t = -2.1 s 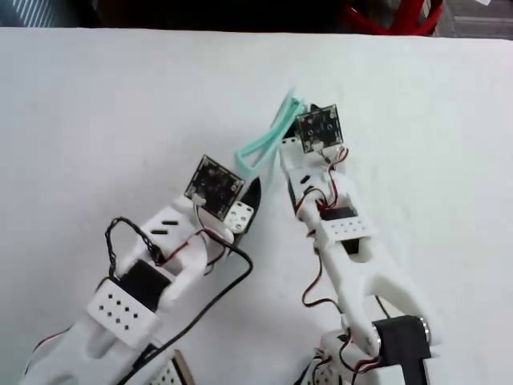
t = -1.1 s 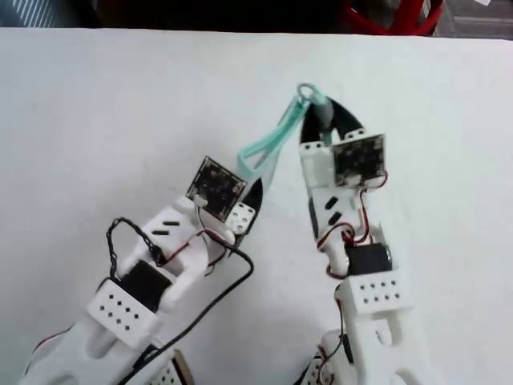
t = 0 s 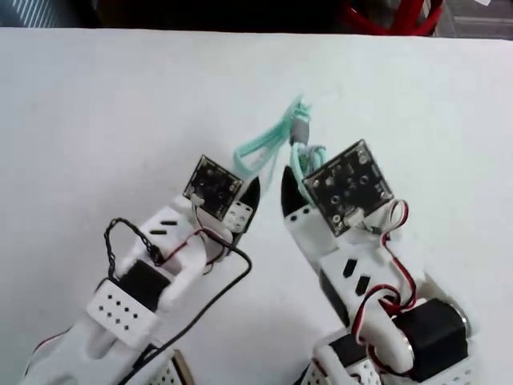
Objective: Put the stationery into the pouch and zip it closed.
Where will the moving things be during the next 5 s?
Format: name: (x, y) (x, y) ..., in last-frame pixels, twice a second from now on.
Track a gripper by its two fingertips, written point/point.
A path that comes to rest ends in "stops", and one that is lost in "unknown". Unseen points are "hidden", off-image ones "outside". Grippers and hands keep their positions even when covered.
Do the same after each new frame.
translucent teal zipper pouch: (269, 154) (265, 152) (258, 151) (252, 149) (249, 147) (251, 145) (261, 151) (279, 171) (304, 199) (315, 211) (321, 225)
left gripper: (252, 172)/(258, 176) (249, 171)/(256, 176) (244, 168)/(251, 172) (239, 165)/(246, 169) (236, 163)/(243, 167) (238, 165)/(245, 169) (251, 170)/(257, 175) (267, 187)/(272, 192) (284, 209)/(288, 214) (290, 217)/(294, 222) (296, 225)/(300, 230)
right gripper: (287, 165)/(301, 160) (244, 186)/(256, 178) (235, 169)/(264, 144) (227, 153)/(271, 110) (225, 136)/(274, 82) (233, 119)/(273, 64) (300, 77)/(349, 64) (317, 97)/(367, 104) (338, 141)/(383, 143) (332, 180)/(374, 178) (349, 222)/(380, 217)

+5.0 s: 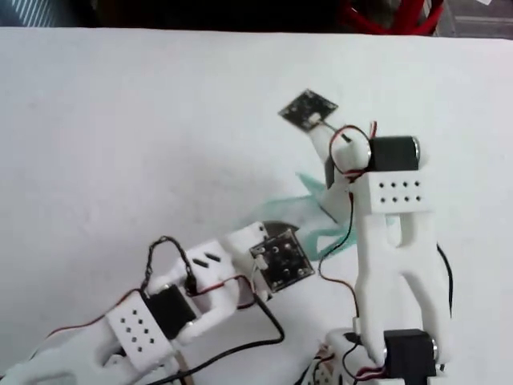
translucent teal zipper pouch: (321, 225) (318, 226) (309, 198) (299, 175) (295, 169) stops
left gripper: (296, 225)/(300, 230) (297, 229)/(301, 233) (286, 205)/(293, 212) (275, 187)/(281, 194) (271, 183)/(277, 189) stops
right gripper: (349, 222)/(380, 217) (358, 210)/(370, 207) (362, 130)/(374, 127) (351, 170)/(364, 167) (362, 212)/(396, 203) (353, 225)/(422, 200) (321, 185)/(372, 169) (326, 169)/(376, 163) (323, 165)/(373, 158) (320, 161)/(369, 153) (320, 160)/(361, 153)

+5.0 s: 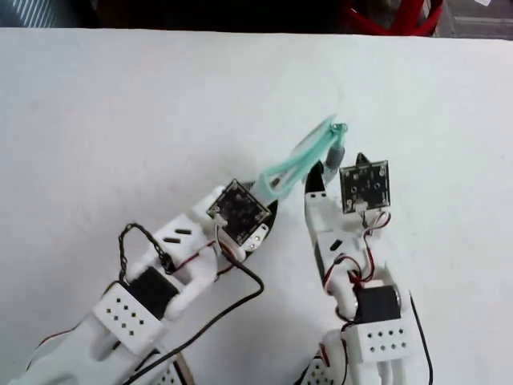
translucent teal zipper pouch: (293, 167) (293, 167) (293, 167) (295, 169) (297, 172) (295, 172) (283, 165) (266, 155) (249, 145) (227, 136) (195, 131)
left gripper: (270, 181)/(277, 188) (270, 181)/(277, 188) (270, 182)/(277, 189) (272, 183)/(279, 189) (273, 184)/(280, 191) (272, 184)/(278, 190) (257, 176)/(264, 182) (245, 168)/(252, 174) (233, 160)/(241, 165) (214, 148)/(222, 152) (183, 140)/(193, 142)
right gripper: (320, 160)/(360, 153) (321, 157)/(347, 149) (327, 154)/(340, 155) (323, 181)/(337, 182) (326, 182)/(341, 182) (295, 182)/(310, 177) (263, 194)/(278, 186) (233, 228)/(245, 218) (209, 255)/(219, 243) (200, 275)/(213, 255) (190, 300)/(213, 265)

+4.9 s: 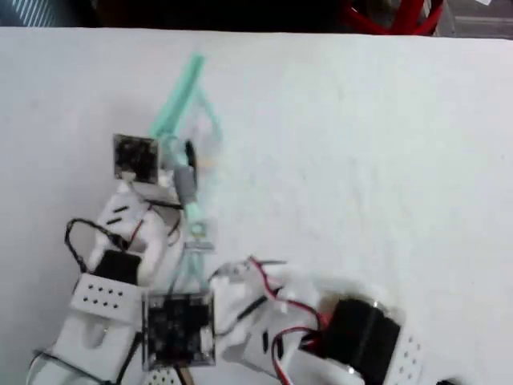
translucent teal zipper pouch: (190, 129) (209, 134) (228, 140) (237, 142) (239, 142) (243, 143) (251, 147) (234, 140) (200, 110) (214, 107) (269, 126)
left gripper: (179, 138)/(188, 140) (196, 144)/(205, 147) (213, 151)/(221, 154) (221, 154)/(229, 158) (224, 155)/(232, 159) (229, 157)/(237, 162) (236, 163)/(244, 168) (220, 152)/(229, 156) (186, 117)/(195, 122) (210, 104)/(218, 109) (272, 117)/(279, 122)
right gripper: (185, 315)/(206, 280) (203, 257)/(231, 224) (221, 199)/(256, 168) (225, 174)/(256, 149) (220, 172)/(239, 156) (224, 178)/(237, 165) (225, 203)/(239, 189) (270, 176)/(316, 150) (370, 177)/(418, 178) (370, 205)/(414, 210) (370, 203)/(414, 209)

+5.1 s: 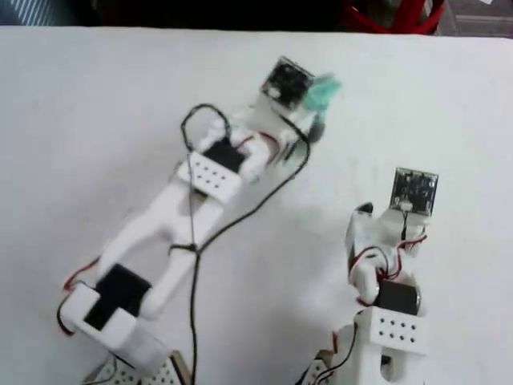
translucent teal zipper pouch: (281, 130) (285, 212) (258, 232) (258, 232) (258, 233) (258, 233) (259, 231) (263, 219) (265, 200) stops
left gripper: (285, 120)/(291, 125) (298, 205)/(304, 213) (301, 194)/(311, 208) (197, 176)/(204, 191) (147, 205)/(154, 217) (176, 229)/(183, 239) (224, 241)/(229, 252) (216, 201)/(221, 212) (216, 165)/(223, 174) (188, 133)/(198, 142) (154, 108)/(170, 115)
right gripper: (370, 203)/(414, 209) (370, 202)/(413, 209) (373, 204)/(415, 209) (359, 205)/(401, 207) (352, 207)/(394, 207) (351, 209)/(393, 209) (353, 209)/(394, 208) (360, 207)/(400, 207) stops

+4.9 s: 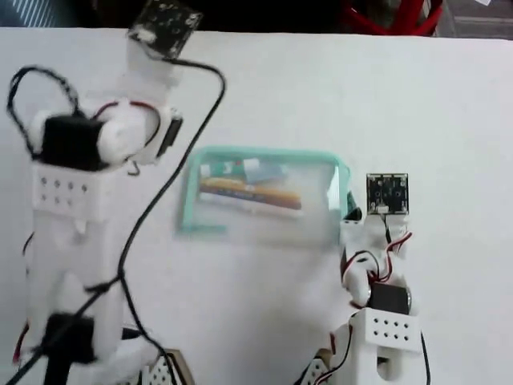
left gripper: (159, 109)/(174, 116) (137, 106)/(153, 111) (131, 108)/(147, 111) (125, 117)/(140, 121) (127, 132)/(142, 135) (137, 151)/(150, 154) (146, 169)/(159, 172) (141, 179)/(153, 180) (139, 215)/(152, 218) (141, 244)/(154, 248) (140, 253)/(154, 256)
right gripper: (359, 208)/(399, 208) (360, 206)/(399, 207) (360, 206)/(399, 207) (360, 207)/(400, 208) (369, 206)/(410, 206) (385, 202)/(428, 203) (401, 199)/(445, 199) (368, 184)/(404, 182) (347, 210)/(383, 206) (339, 245)/(373, 240) (342, 255)/(376, 253)

